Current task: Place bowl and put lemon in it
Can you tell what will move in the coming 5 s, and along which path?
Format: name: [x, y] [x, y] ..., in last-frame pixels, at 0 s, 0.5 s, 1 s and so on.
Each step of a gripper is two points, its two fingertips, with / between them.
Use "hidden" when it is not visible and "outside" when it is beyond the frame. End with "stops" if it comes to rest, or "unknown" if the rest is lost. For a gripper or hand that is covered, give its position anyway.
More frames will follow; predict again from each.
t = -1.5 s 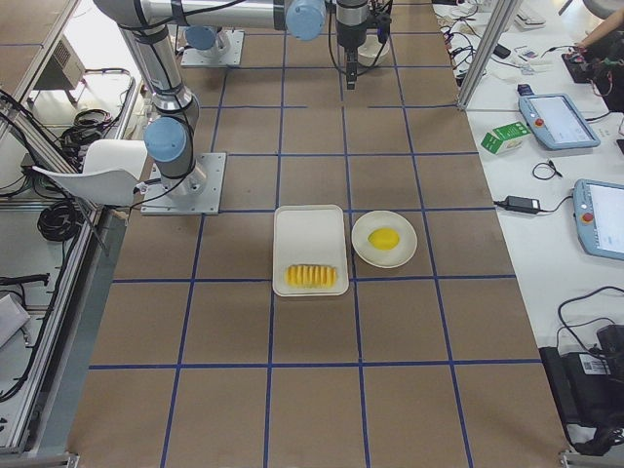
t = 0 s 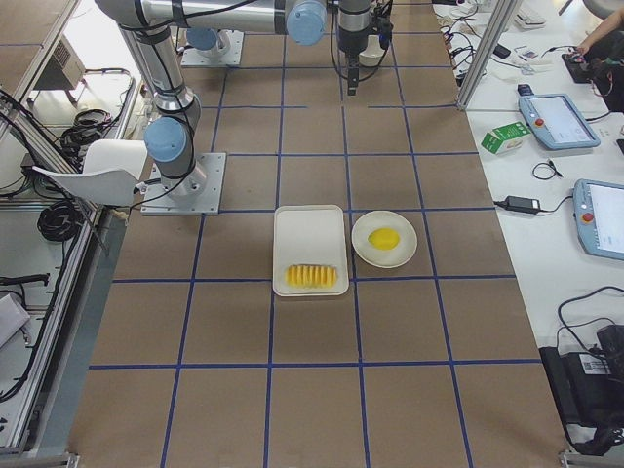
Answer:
white bowl: [371, 50] [371, 50] [371, 50] [371, 50] [371, 50] hidden hidden hidden [349, 87] [349, 91] [348, 95]
yellow lemon: [384, 238] [384, 238] [384, 238] [384, 238] [384, 238] [378, 217] [368, 185] [362, 152] [359, 119] [363, 95] [368, 85]
right gripper (near arm): [352, 96]/[352, 89] [367, 152]/[367, 143] [383, 208]/[382, 197] [389, 240]/[388, 226] [386, 252]/[385, 236] [377, 235]/[376, 218] [365, 201]/[364, 185] [357, 167]/[357, 151] [354, 132]/[354, 118] [358, 107]/[358, 95] [364, 96]/[363, 85]
left gripper (far arm): outside outside outside outside [368, 50]/[368, 42] [368, 49]/[368, 42] [368, 48]/[368, 43] [364, 55]/[364, 51] [354, 73]/[354, 69] [349, 84]/[349, 78] [348, 76]/[348, 67]

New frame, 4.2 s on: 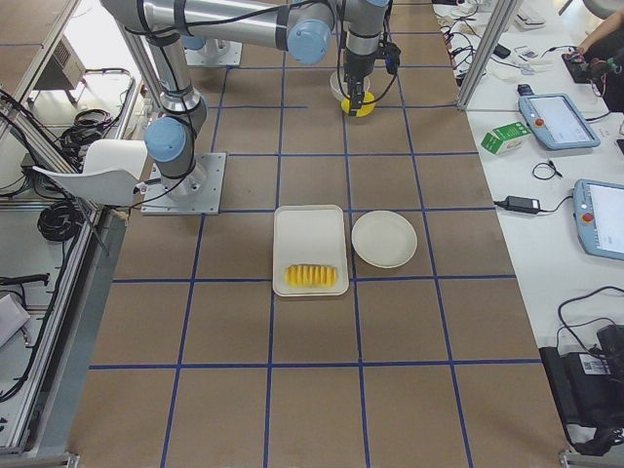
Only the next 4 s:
yellow lemon: [358, 103] [367, 88] [368, 83] [361, 85] [353, 88] [351, 92] [348, 95] stops
right gripper (near arm): [353, 116]/[353, 102] [363, 100]/[362, 88] [364, 94]/[363, 83] [357, 96]/[356, 84] [351, 97]/[351, 86] [354, 92]/[354, 82] [358, 87]/[357, 78] [355, 86]/[354, 78] [345, 88]/[345, 81]
left gripper (far arm): [349, 81]/[349, 77] [348, 87]/[348, 79] [347, 63]/[347, 55] outside outside outside outside outside outside

